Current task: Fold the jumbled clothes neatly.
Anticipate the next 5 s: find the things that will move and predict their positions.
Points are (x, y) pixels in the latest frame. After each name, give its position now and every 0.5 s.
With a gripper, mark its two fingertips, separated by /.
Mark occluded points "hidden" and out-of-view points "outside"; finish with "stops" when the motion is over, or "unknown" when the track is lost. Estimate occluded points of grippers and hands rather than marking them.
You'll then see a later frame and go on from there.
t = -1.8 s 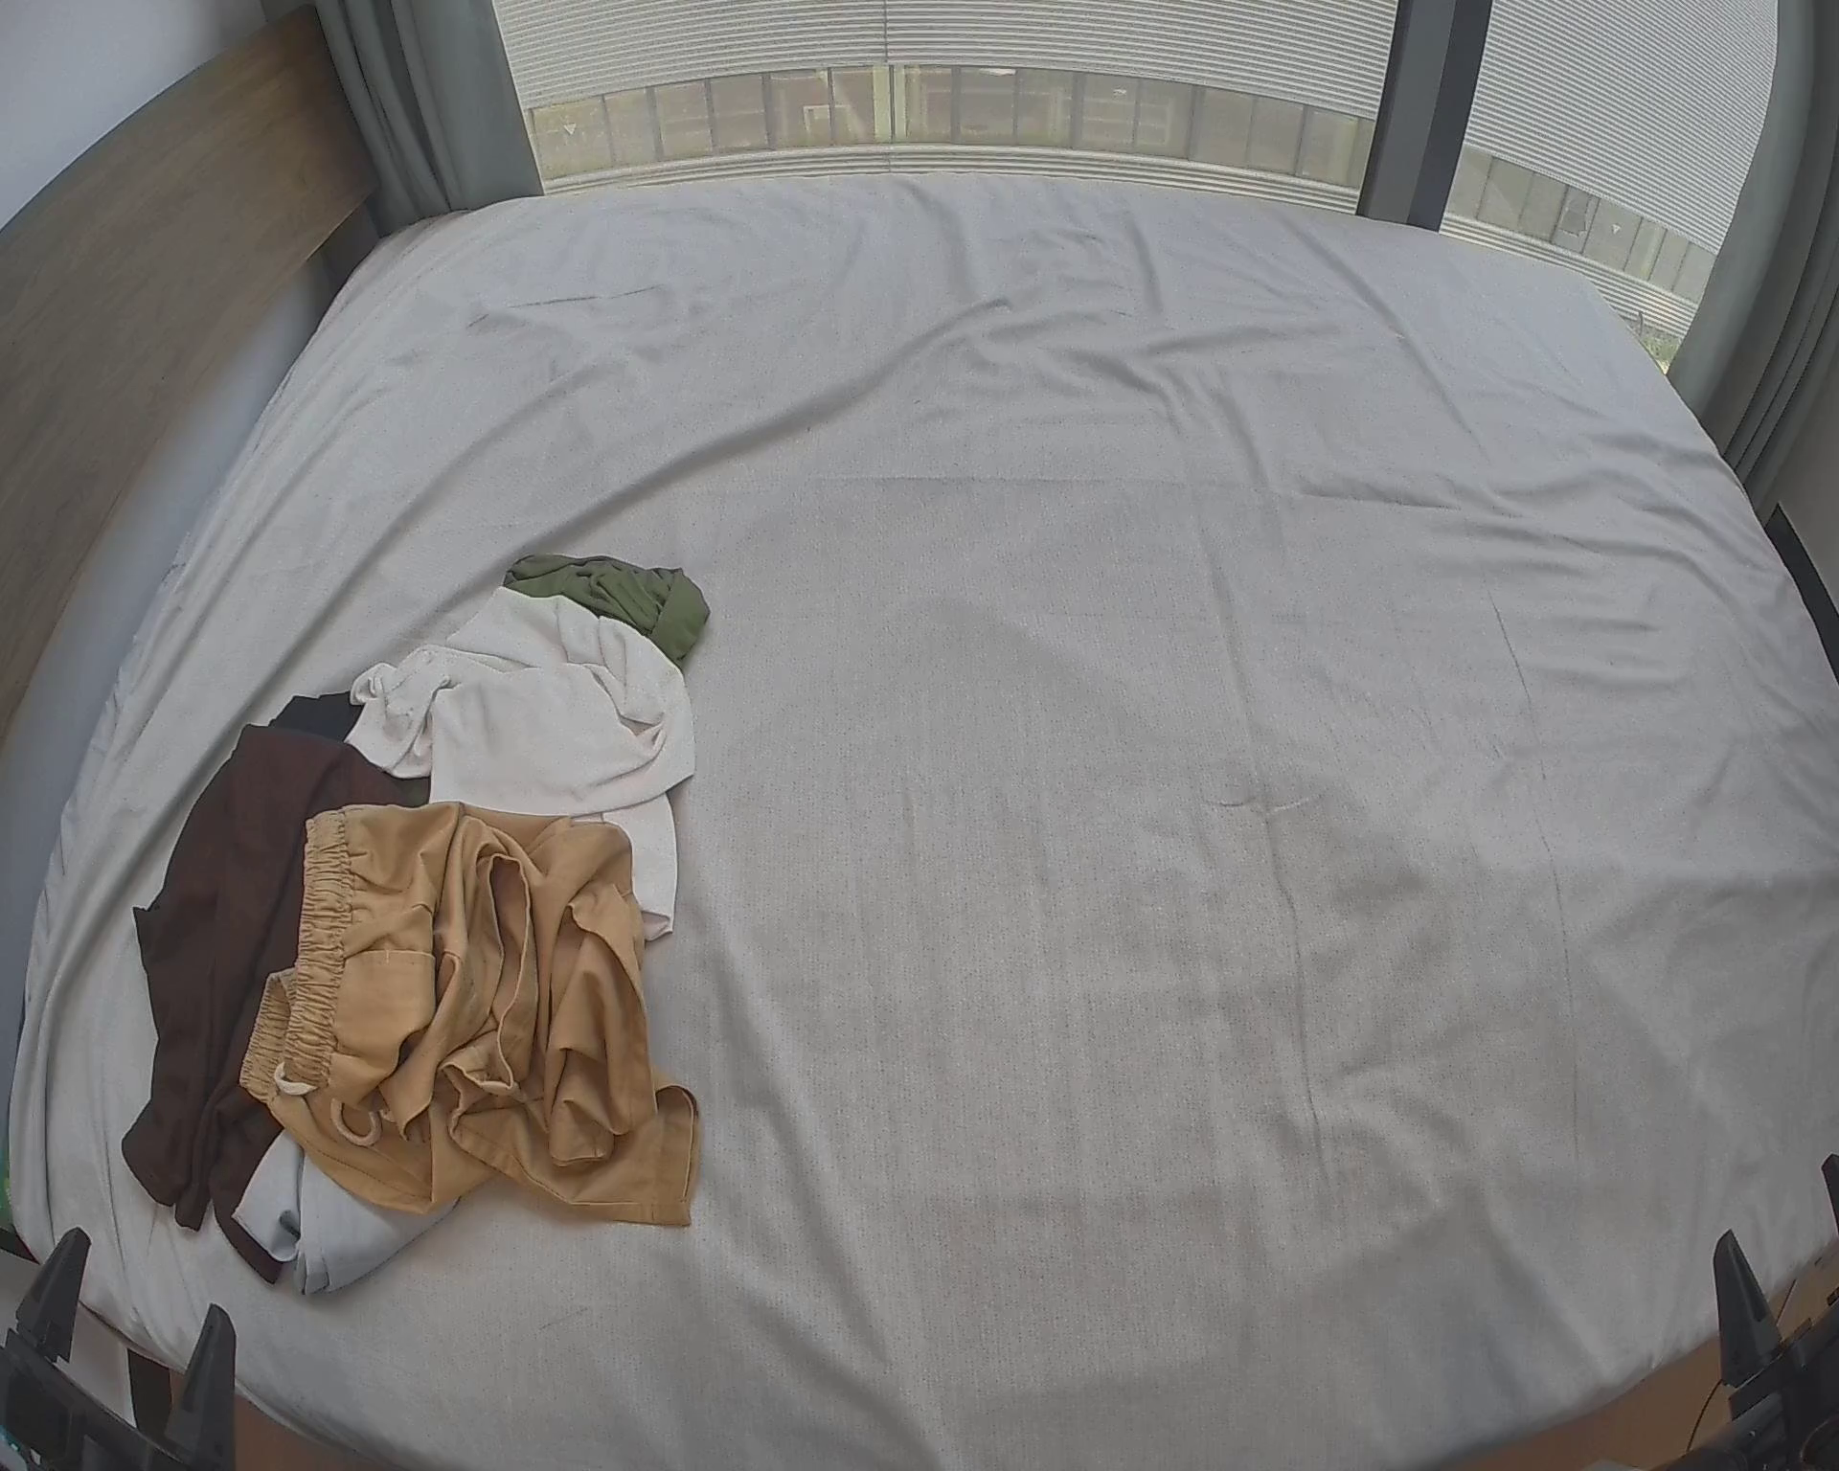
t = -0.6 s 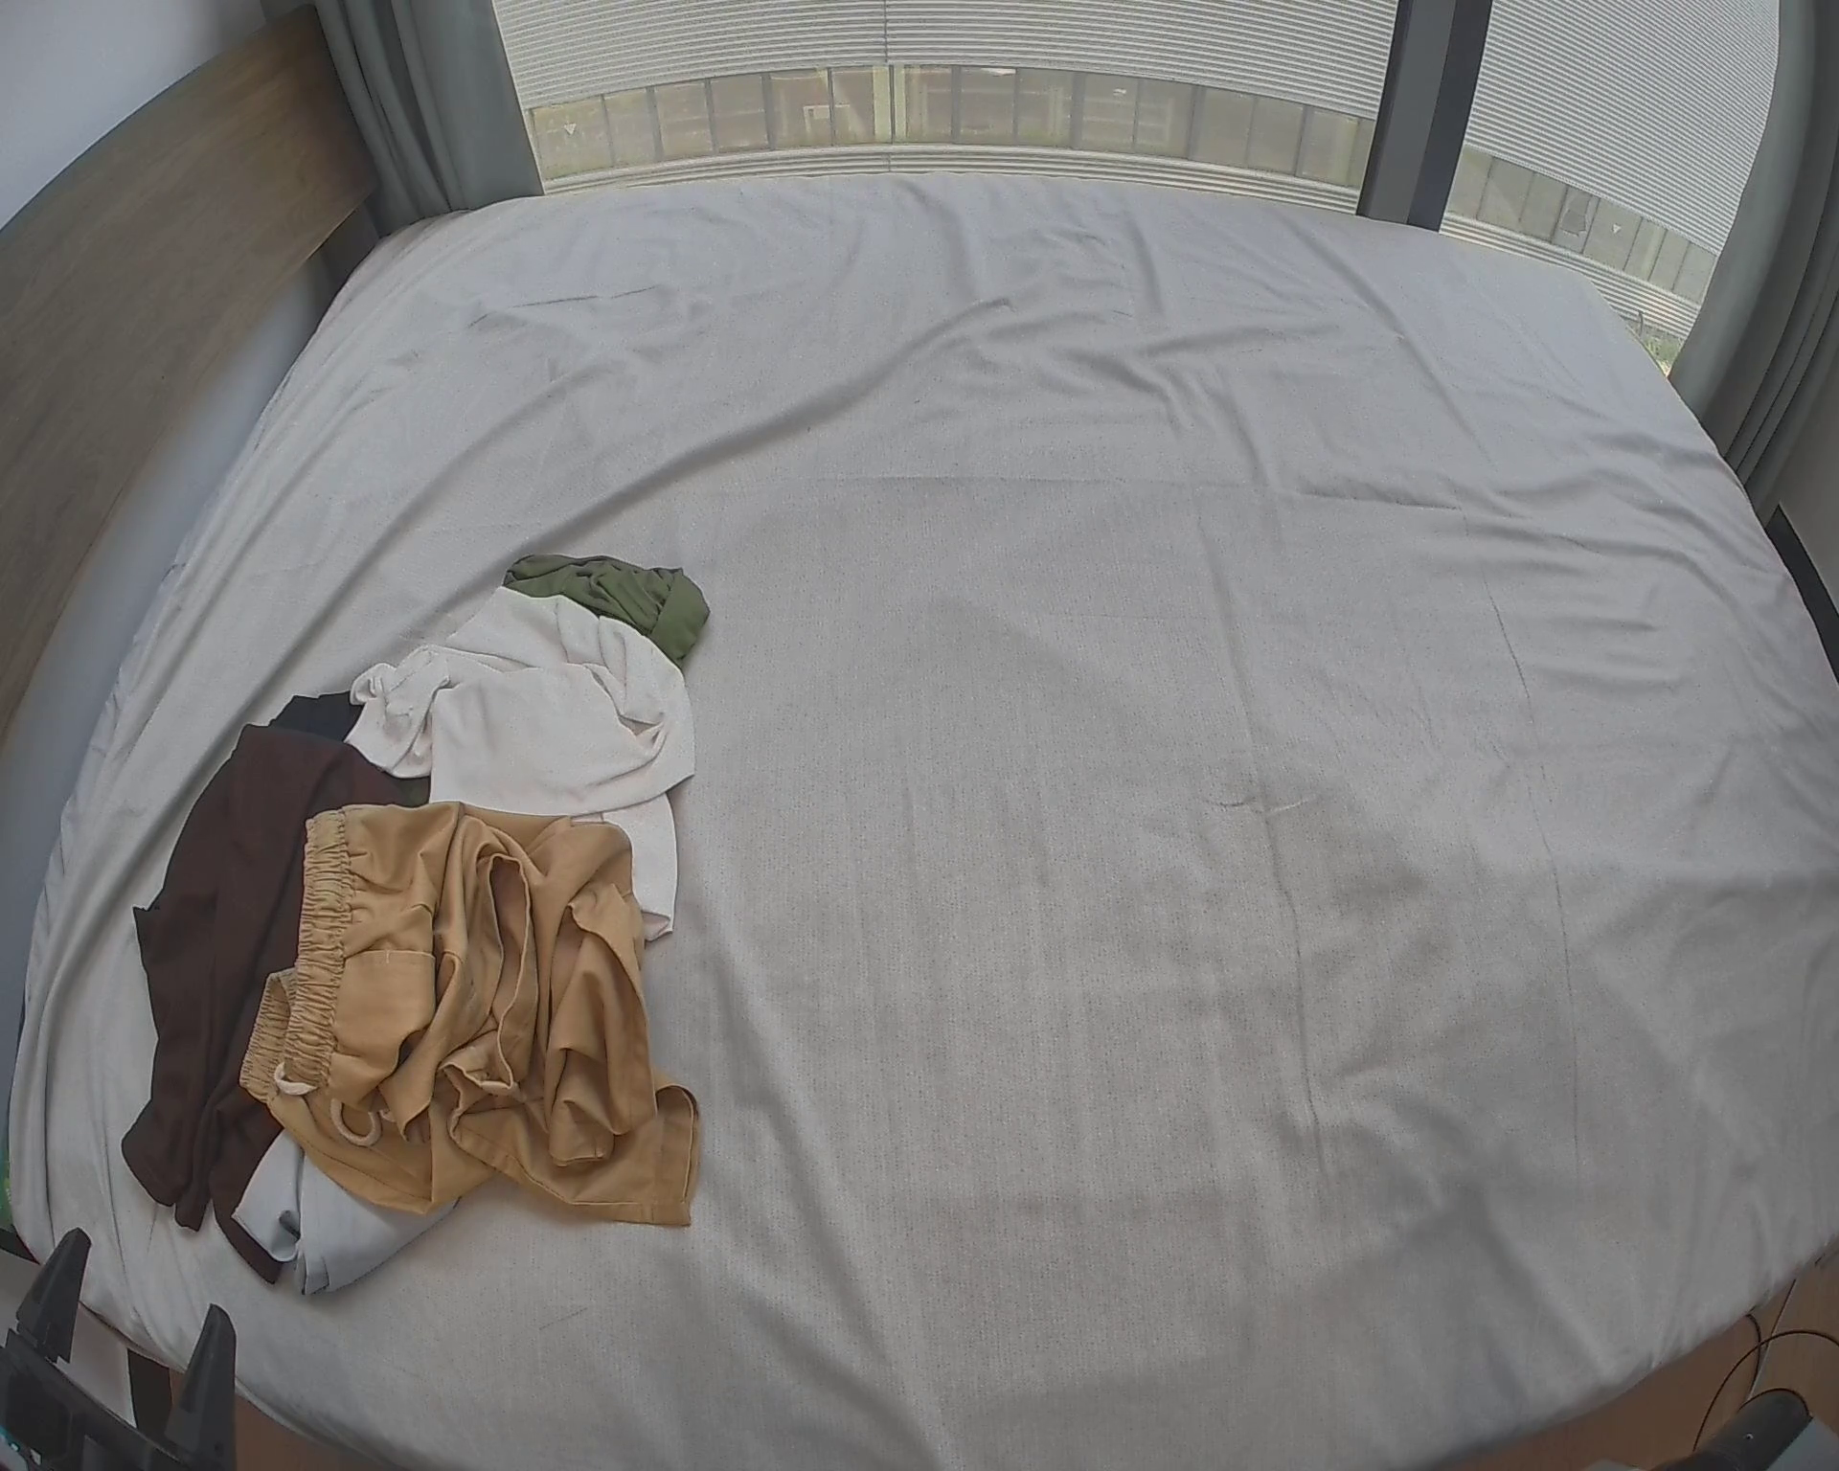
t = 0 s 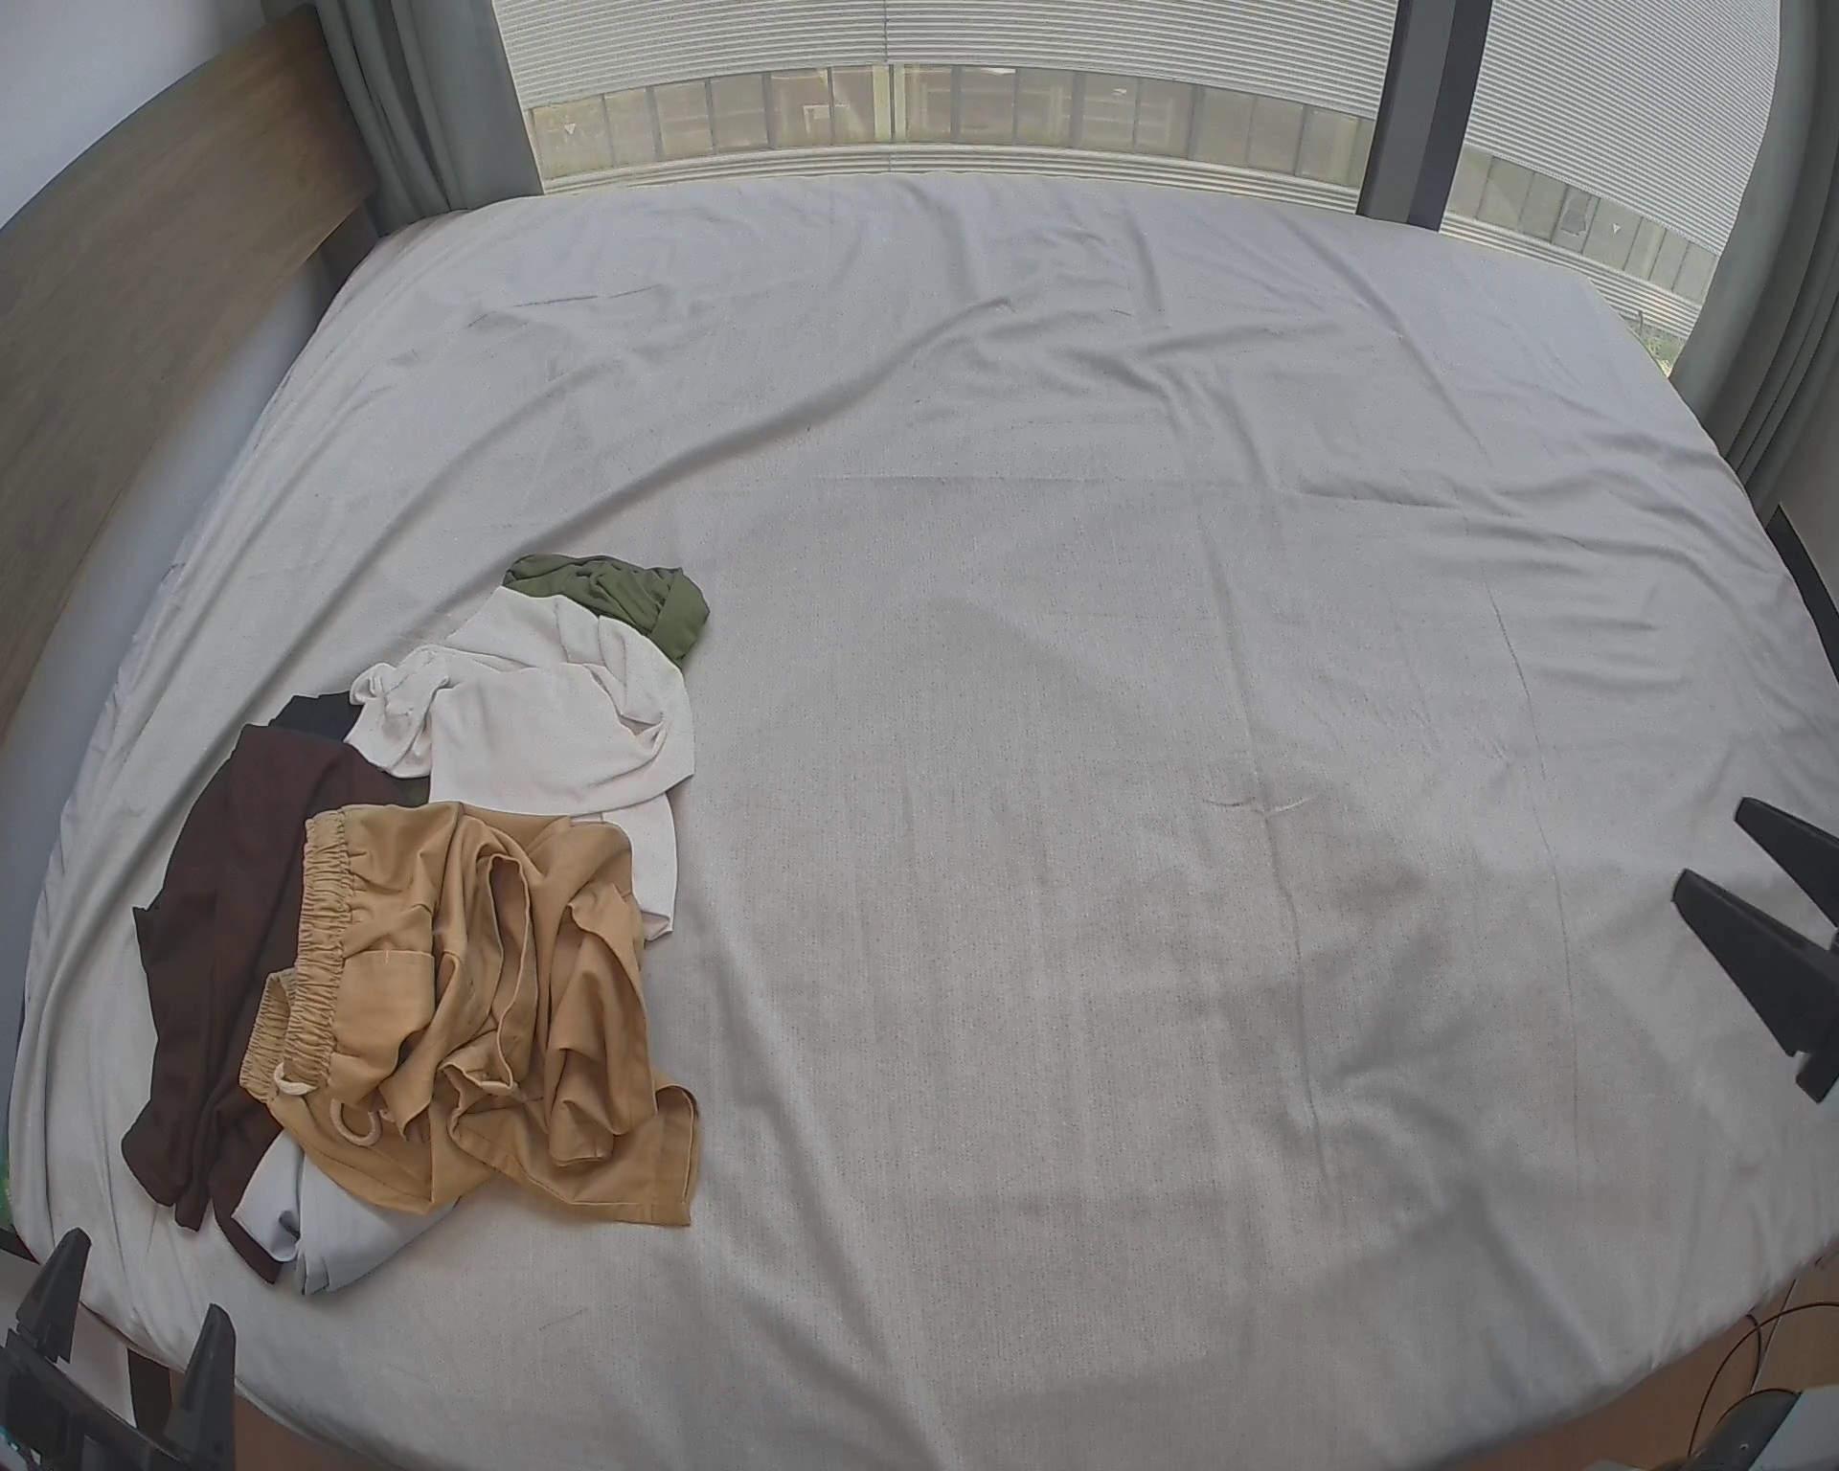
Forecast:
robot's left gripper: (85, 1232)/(215, 1308) (85, 1232)/(216, 1308) (85, 1232)/(216, 1308) (85, 1232)/(216, 1308) (85, 1232)/(215, 1308) (32, 1182)/(154, 1262) outside/(109, 1219) (1, 1133)/(114, 1214) (16, 1150)/(135, 1231) (17, 1158)/(136, 1243) (22, 1162)/(143, 1249)
robot's right gripper: (1700, 867)/(1756, 797) (1397, 826)/(1475, 783) (1049, 894)/(1173, 842) (860, 996)/(994, 935) (817, 1057)/(950, 995) (796, 1082)/(928, 1016) (674, 1142)/(804, 1076) (646, 1176)/(770, 1116) (598, 1189)/(722, 1139) (558, 1208)/(682, 1167) (595, 1169)/(670, 1148)

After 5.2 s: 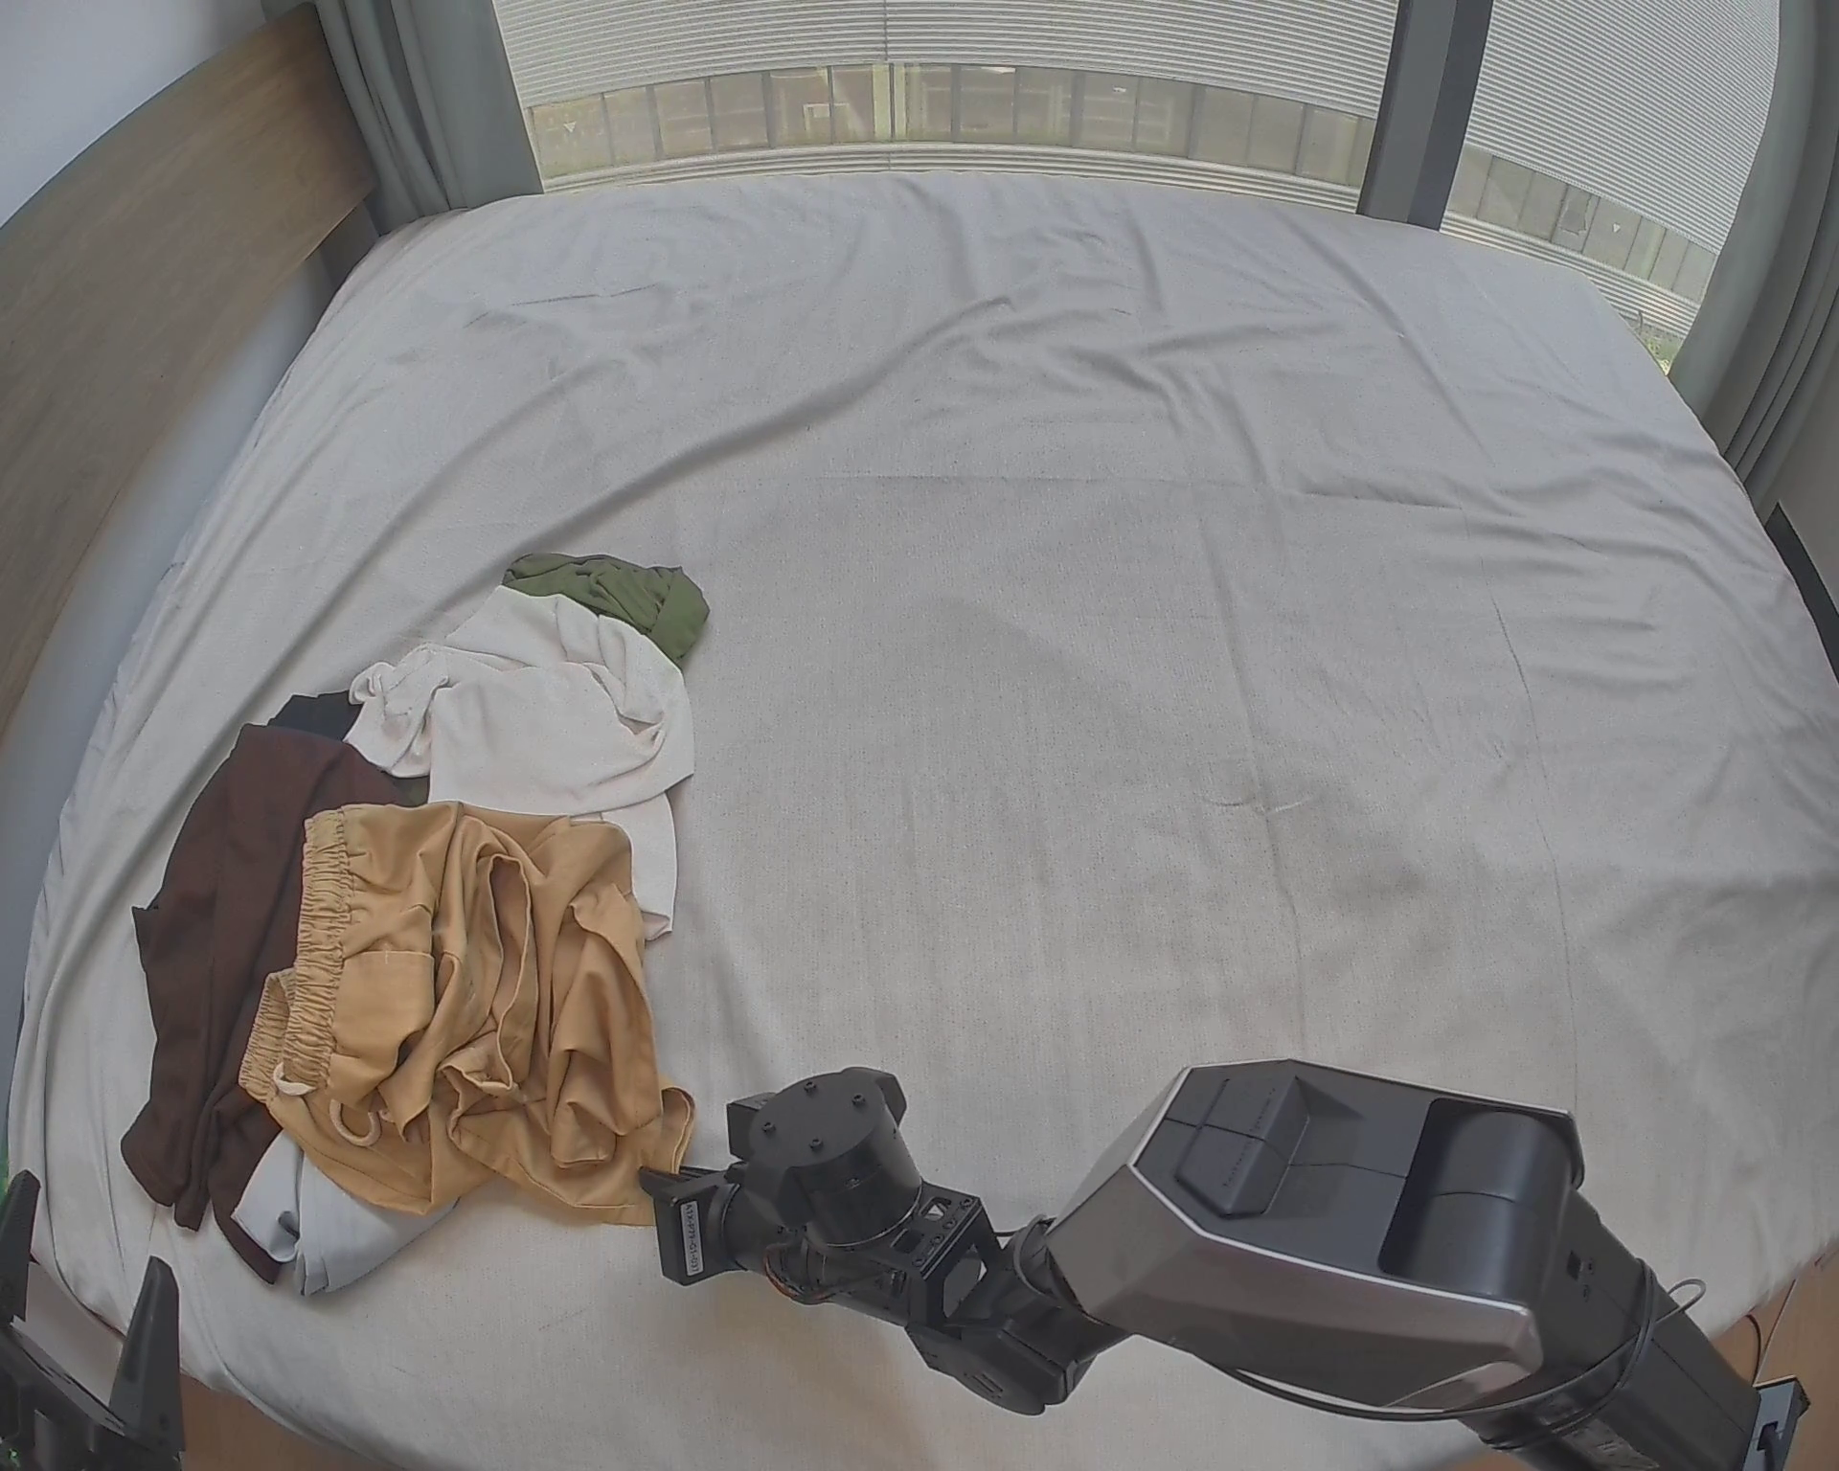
tan drawstring shorts: (471, 1011) (483, 1020) (506, 1029) (552, 1046) (621, 1038) (728, 1055) (808, 1075) (882, 1092) (931, 1106) (952, 1110) (960, 1112)
robot's left gripper: (32, 1172)/(154, 1258) (44, 1185)/(170, 1275) (49, 1189)/(176, 1281) (48, 1188)/(176, 1282) (49, 1187)/(177, 1283) (48, 1187)/(177, 1283) (46, 1185)/(174, 1281) (47, 1185)/(176, 1283) (46, 1185)/(178, 1285) (48, 1186)/(179, 1285) (66, 1194)/(202, 1310)
robot's right gripper: (642, 1162)/(649, 1160) (702, 1181)/(709, 1179) (773, 1180)/(780, 1178) (884, 1179)/(891, 1177) (1000, 1152)/(1007, 1150) (1102, 1143)/(1109, 1141) (1198, 1128)/(1205, 1126) (1286, 1134)/(1292, 1133) (1338, 1153)/(1344, 1151) (1358, 1159)/(1363, 1157) (1344, 1151)/(1365, 1147)

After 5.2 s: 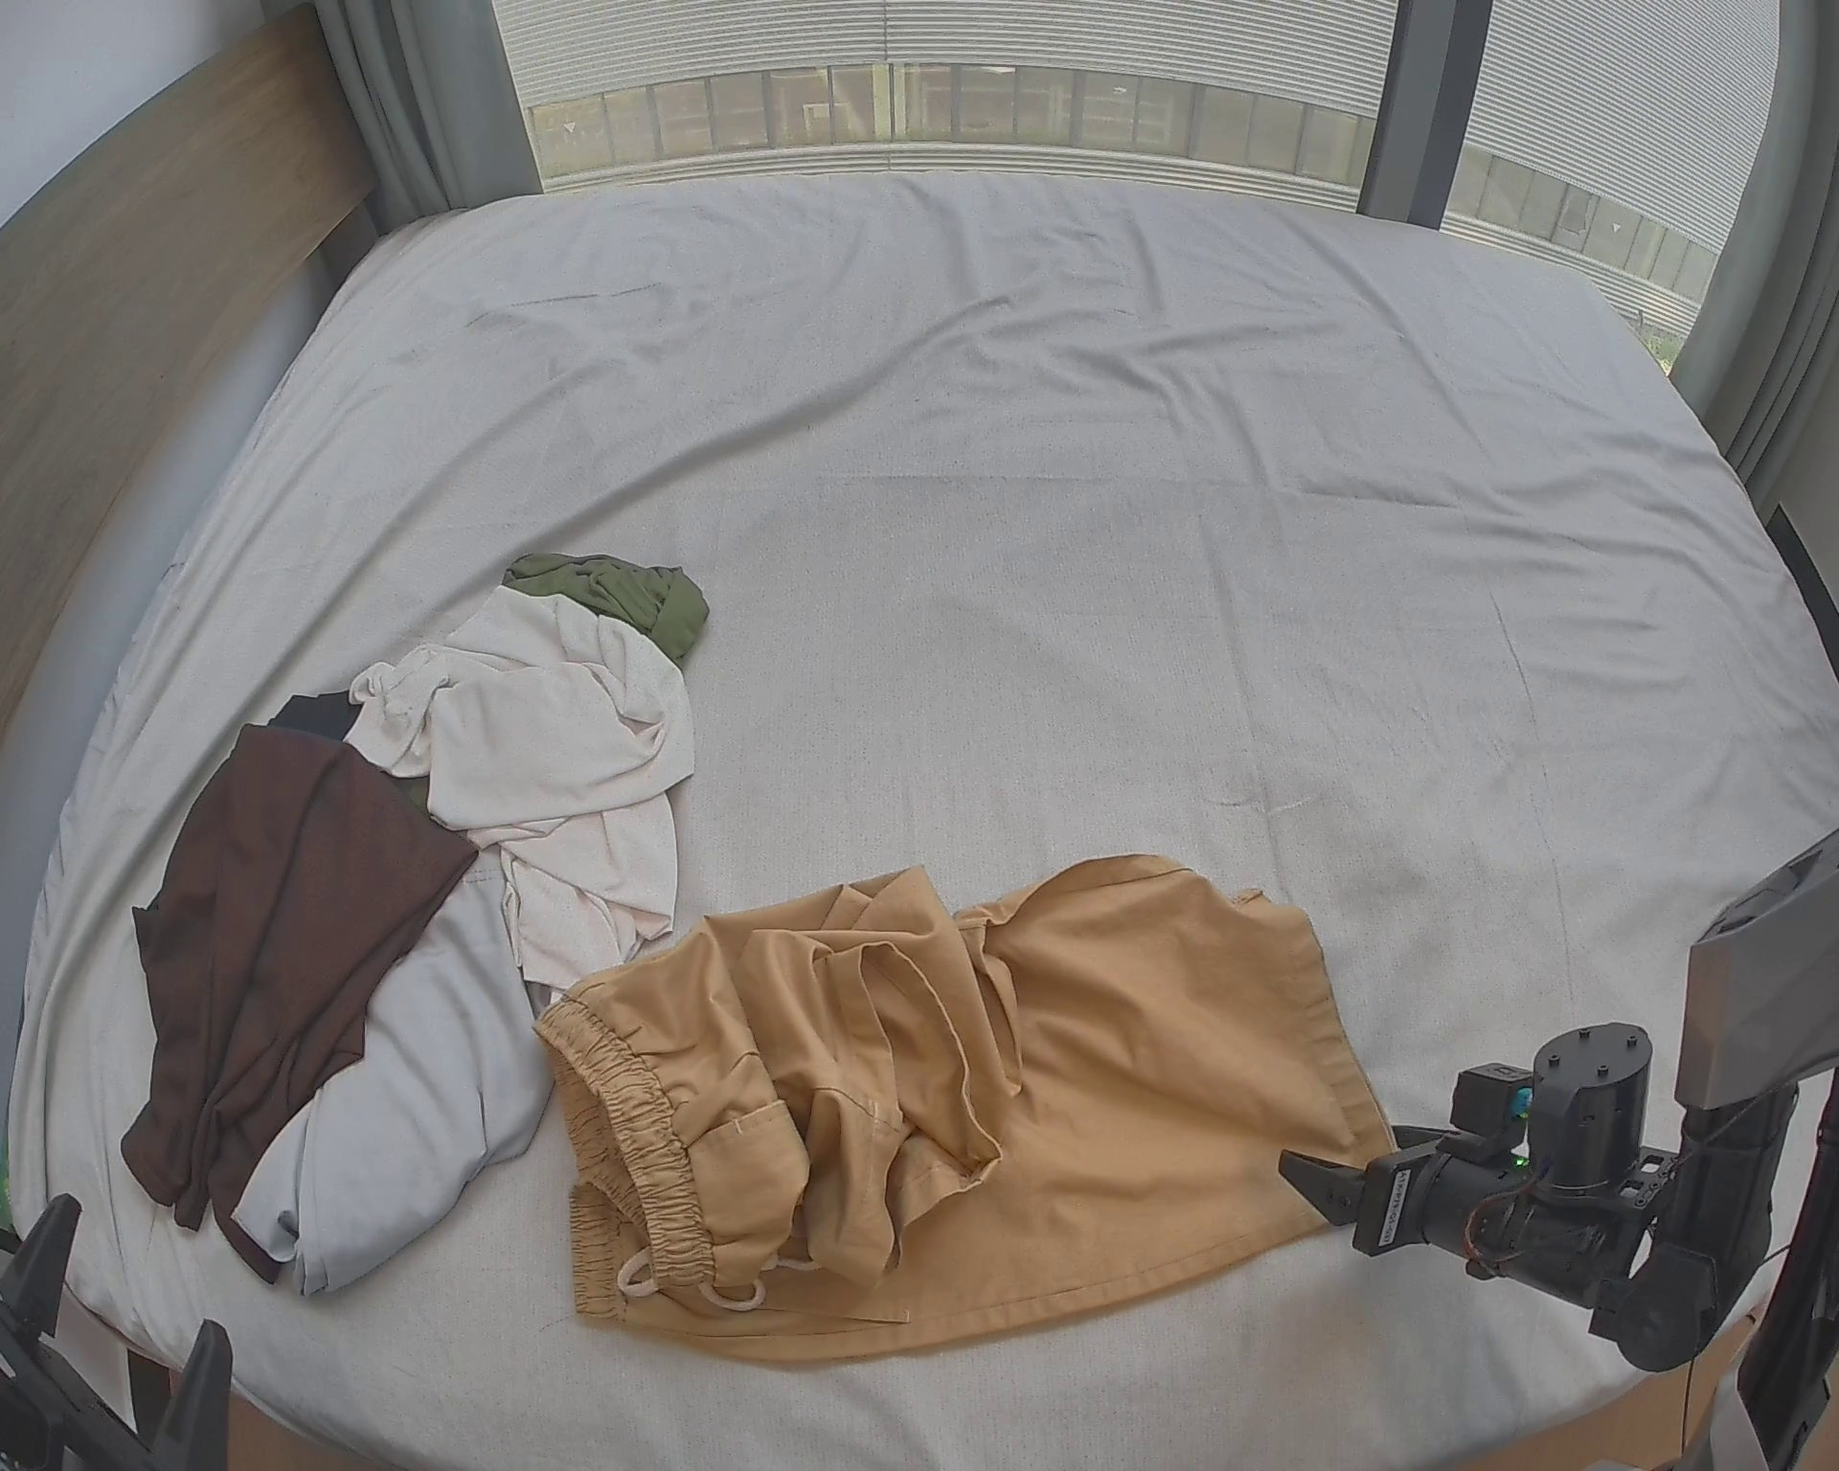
robot's left gripper: (72, 1197)/(209, 1320) (69, 1097)/(116, 1246) (212, 748)/(206, 819) (400, 958)/(475, 1029) (493, 1095)/(583, 1156) (530, 1142)/(626, 1191) (561, 1154)/(657, 1197) (602, 1166)/(701, 1200) (669, 1136)/(772, 1155) (708, 1087)/(814, 1091) (730, 1056)/(736, 1056)
robot's right gripper: (1292, 1151)/(1393, 1129) (1248, 980)/(1370, 952) (1041, 859)/(1146, 790) (1011, 954)/(1110, 882) (1003, 989)/(1104, 919) (1002, 995)/(1105, 928) (1001, 1010)/(1104, 942) (1006, 1002)/(1108, 936) (1020, 988)/(1121, 926) stops

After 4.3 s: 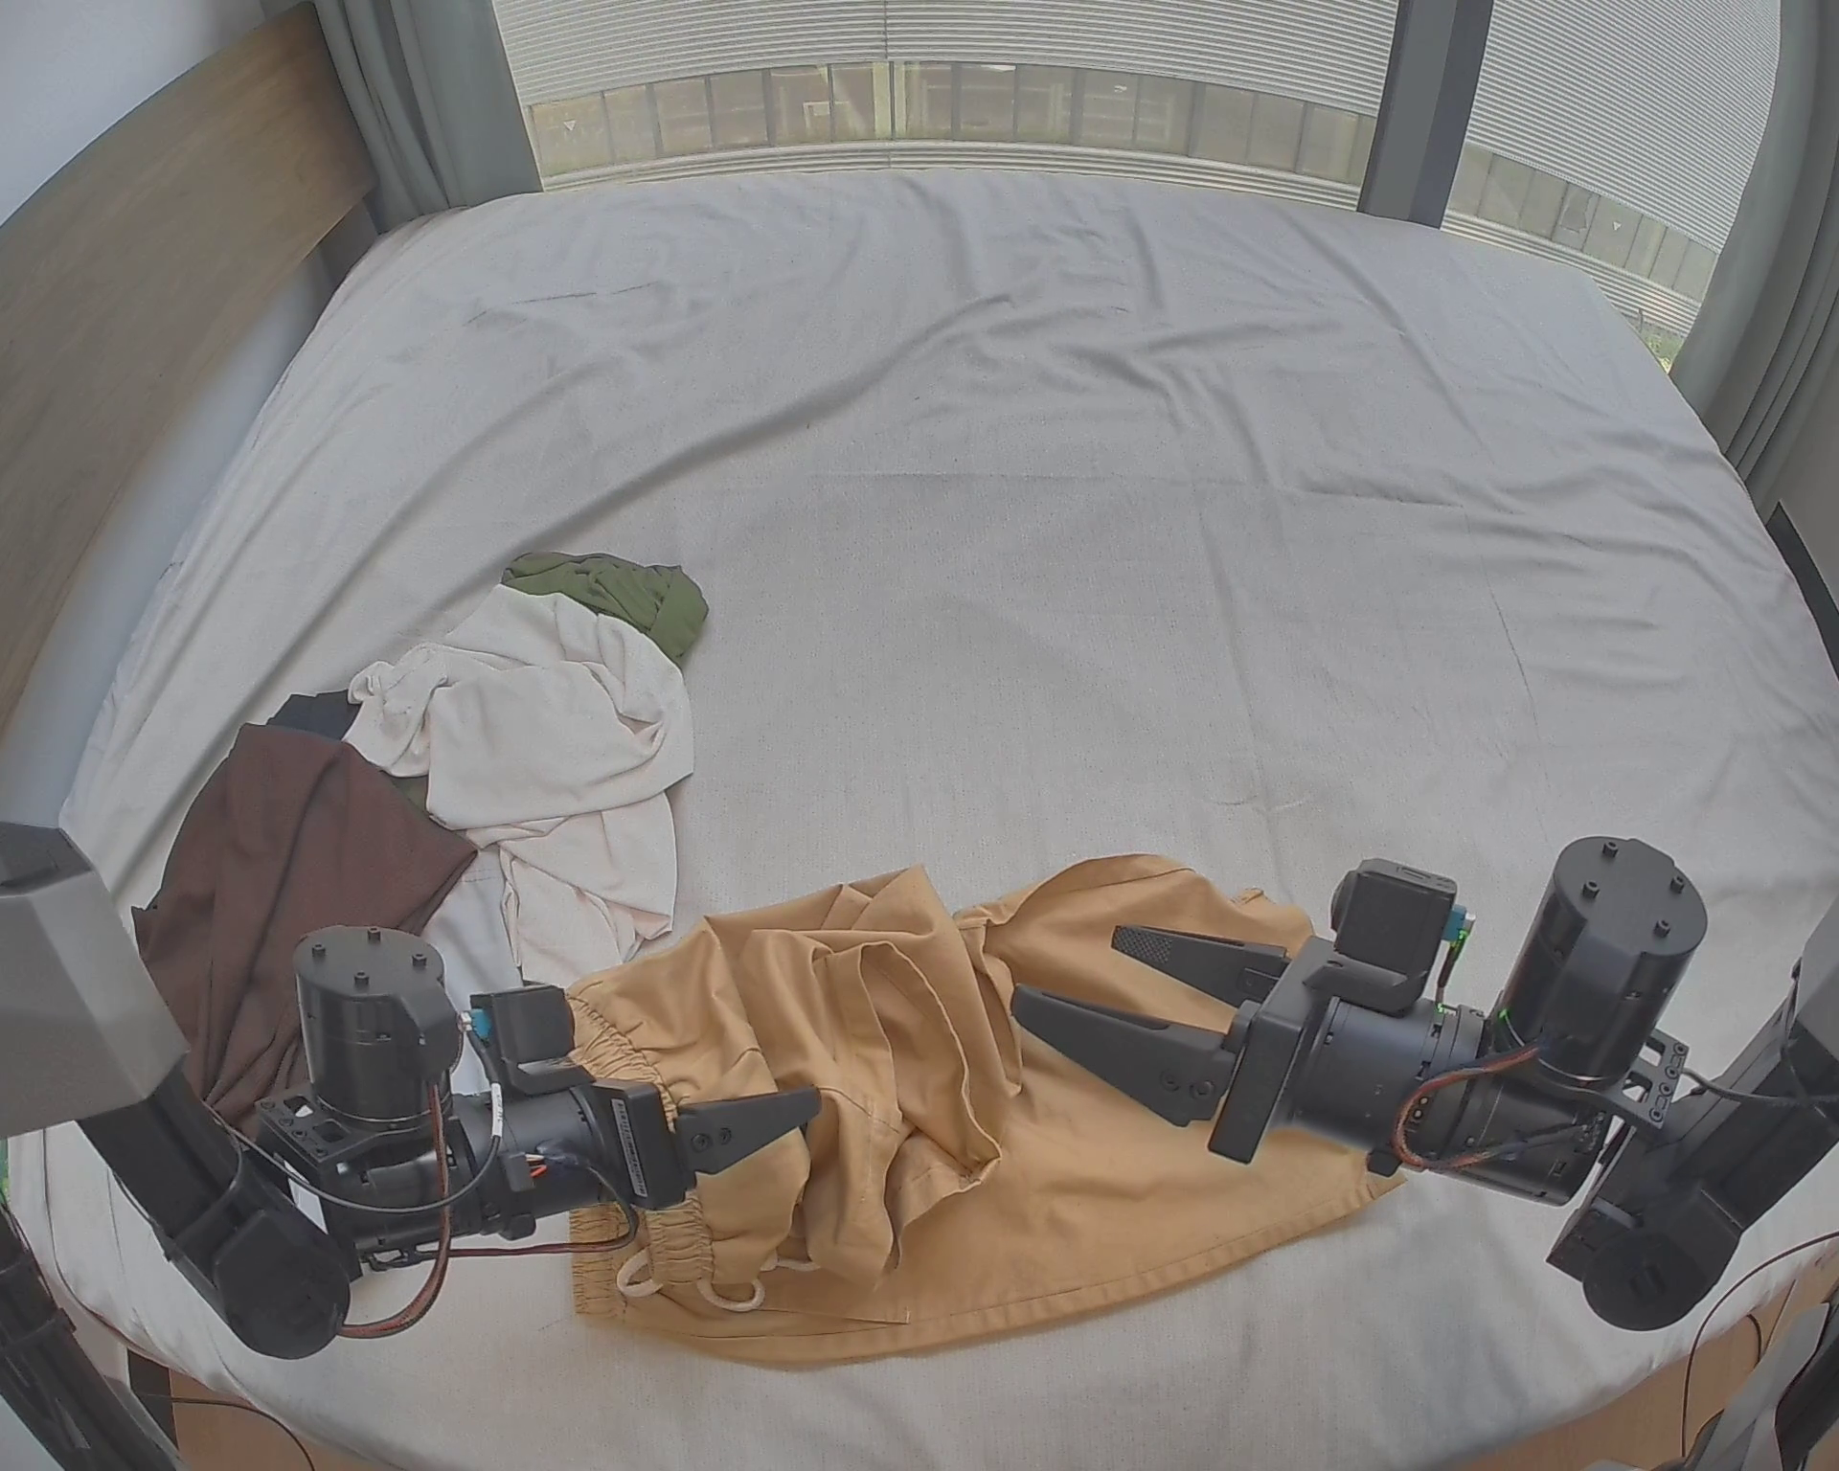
tan drawstring shorts: (960, 1112) (952, 1101) stops
robot's left gripper: (701, 1086)/(813, 1097) (744, 1090)/(754, 1091) (679, 960)/(685, 961) (622, 890)/(628, 890) (625, 948)/(632, 950) (640, 982)/(647, 984) (643, 989)/(650, 991) stops
robot's right gripper: (1022, 987)/(1123, 926) (1023, 987)/(1124, 926) (1001, 1013)/(1103, 944) (877, 971)/(1004, 925) (867, 1025)/(992, 988) (806, 1116)/(933, 1057) (792, 1153)/(918, 1087) (774, 1152)/(894, 1094) (689, 1116)/(814, 1051) stops

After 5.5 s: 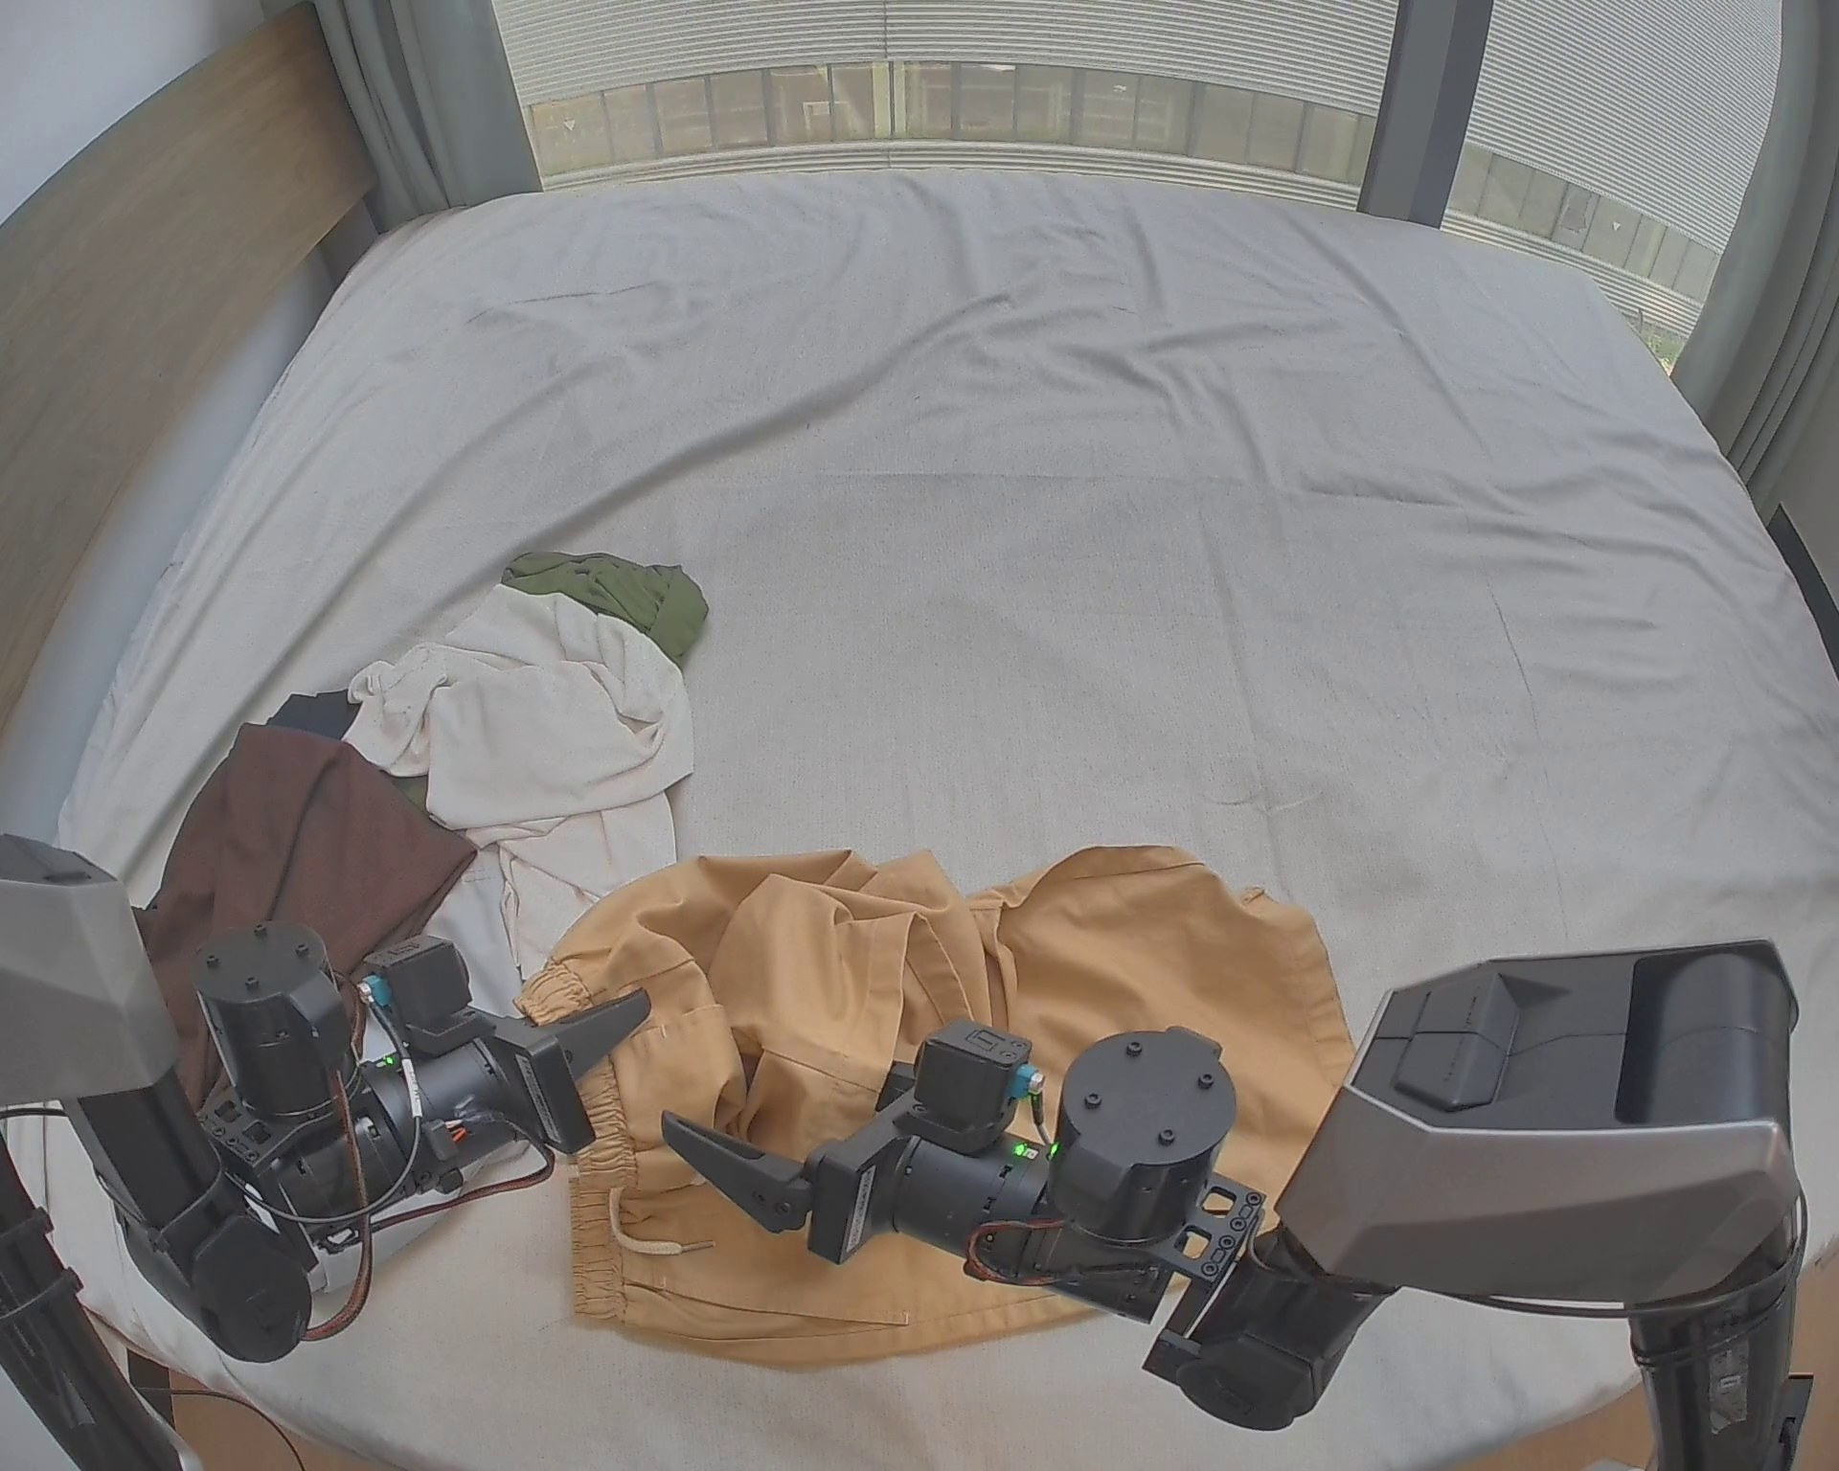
tan drawstring shorts: (940, 1095) (940, 1092) (933, 1071) (926, 1050) (917, 1023) (905, 988) (905, 951) (917, 933) (928, 920) (927, 903) (909, 918)
robot's left gripper: (637, 997)/(644, 999) (637, 995)/(643, 997) (630, 893)/(636, 894) (607, 739)/(613, 740) (584, 719)/(590, 721) (511, 684)/(516, 685) (497, 690)/(502, 691) (490, 696)/(495, 697) (505, 783)/(510, 786) (468, 729)/(473, 732) (453, 733)/(458, 736)
robot's right gripper: (667, 1111)/(794, 1045) (739, 1068)/(745, 1065) (786, 960)/(793, 956) (981, 870)/(988, 867) (1100, 763)/(1105, 760) (1193, 697)/(1198, 695) (1267, 629)/(1272, 629) (1331, 563)/(1335, 563) (1375, 509)/(1379, 509) (1392, 470)/(1395, 472) (1412, 459)/(1416, 460)

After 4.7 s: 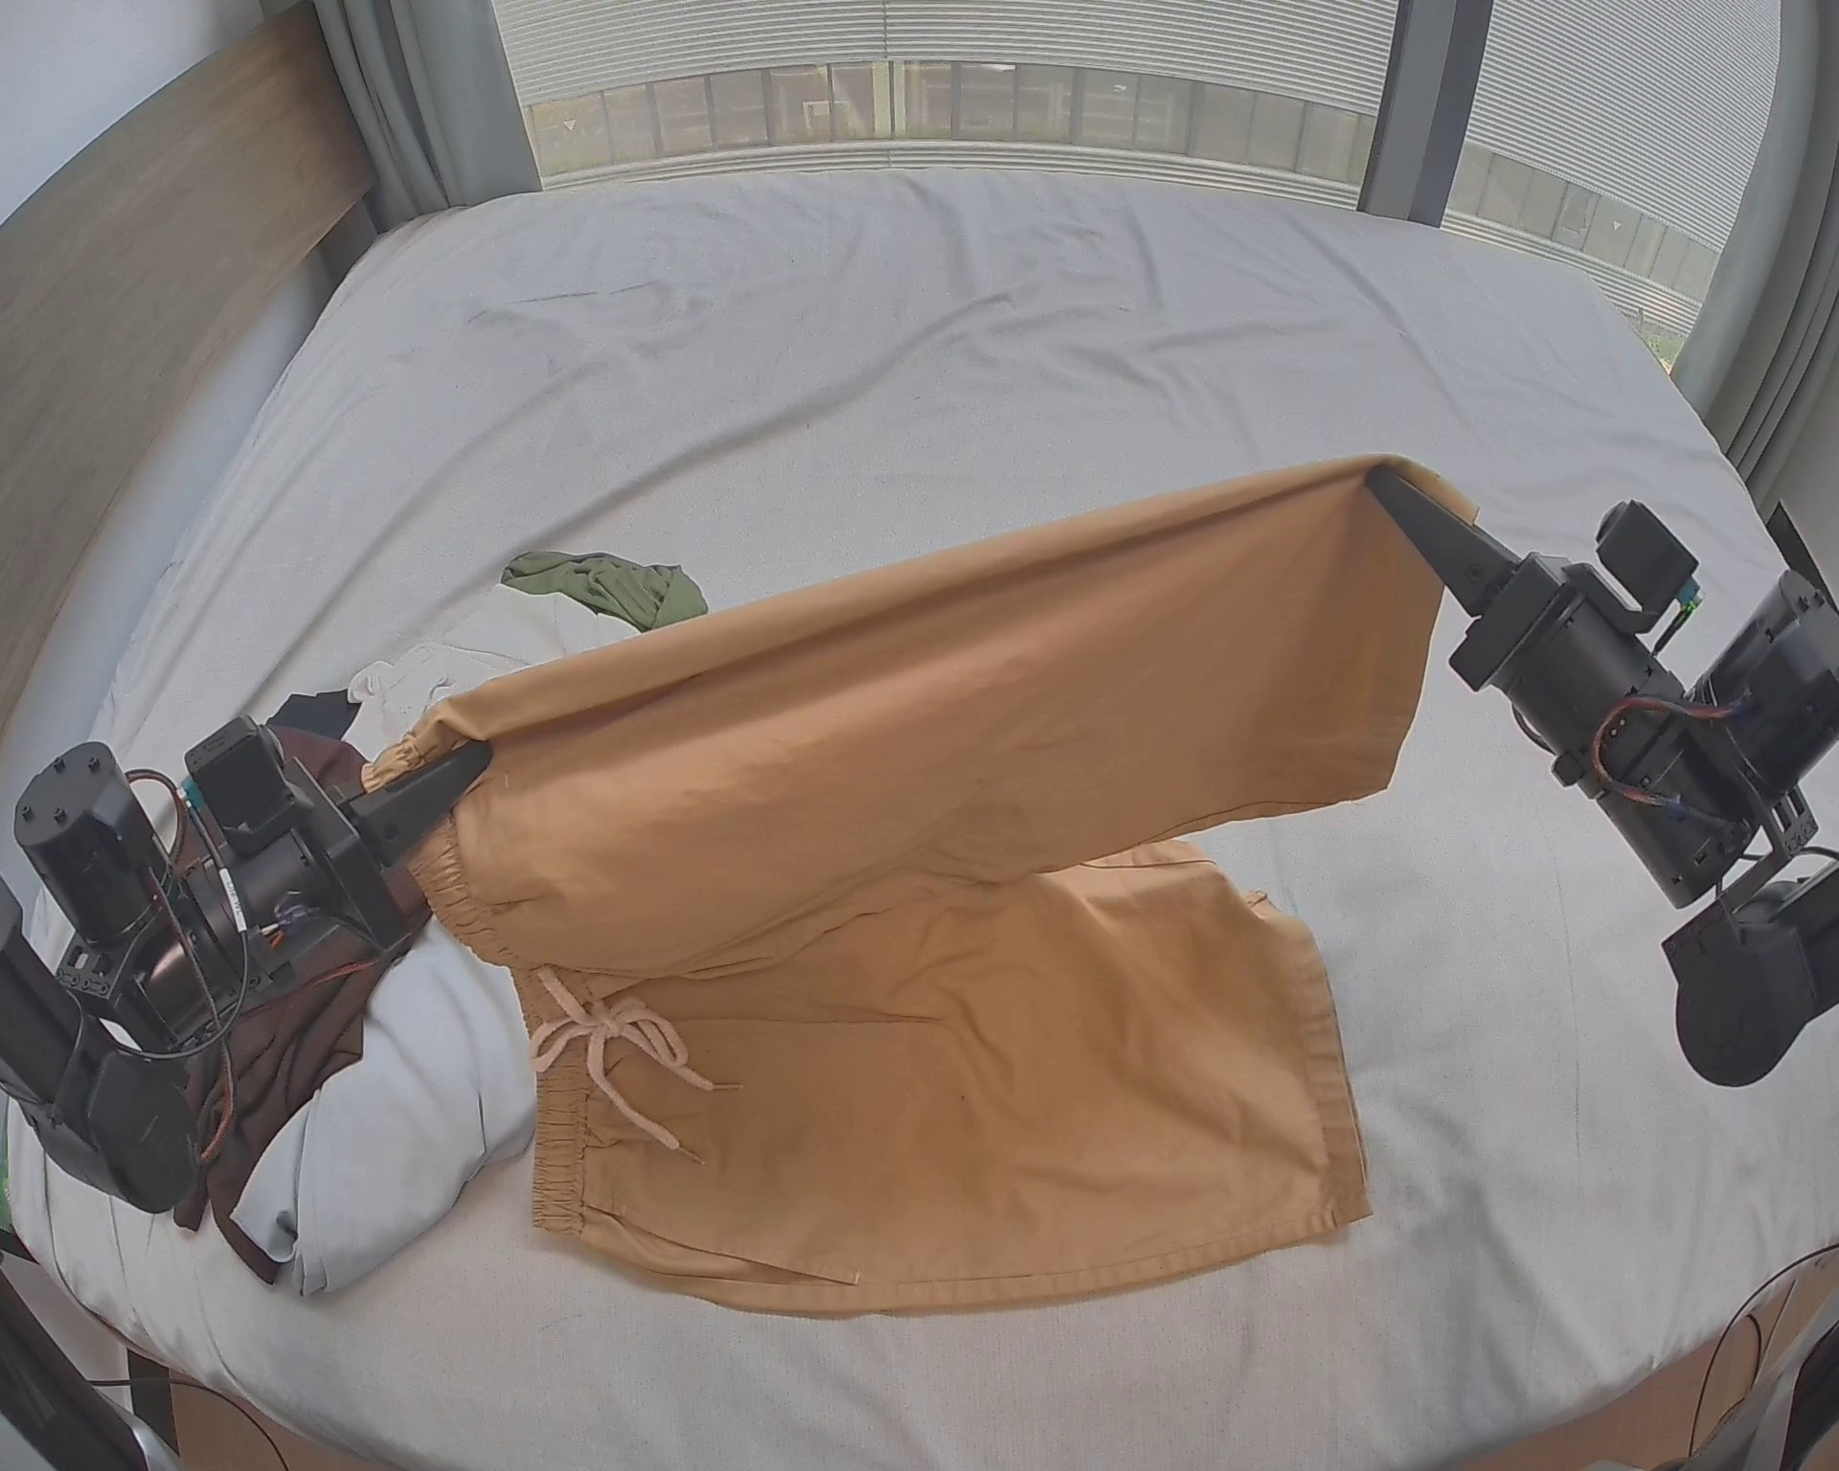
tan drawstring shorts: (925, 893) (899, 935) (892, 958) (899, 969) (905, 978) stops
robot's left gripper: (470, 742)/(474, 745) (443, 735)/(448, 738) (482, 756)/(487, 759) (495, 776)/(500, 779) (501, 802)/(506, 805) (512, 820)/(517, 823) (513, 823)/(519, 827) stops
robot's right gripper: (1393, 460)/(1396, 461) (1429, 451)/(1433, 453) (1398, 483)/(1402, 484) (1291, 646)/(1333, 649) (1216, 723)/(1303, 726) (1182, 745)/(1271, 754) (1171, 731)/(1267, 760) (1152, 766)/(1247, 792) (1149, 813)/(1246, 838) (1117, 791)/(1208, 833) (1167, 810)/(1173, 812)

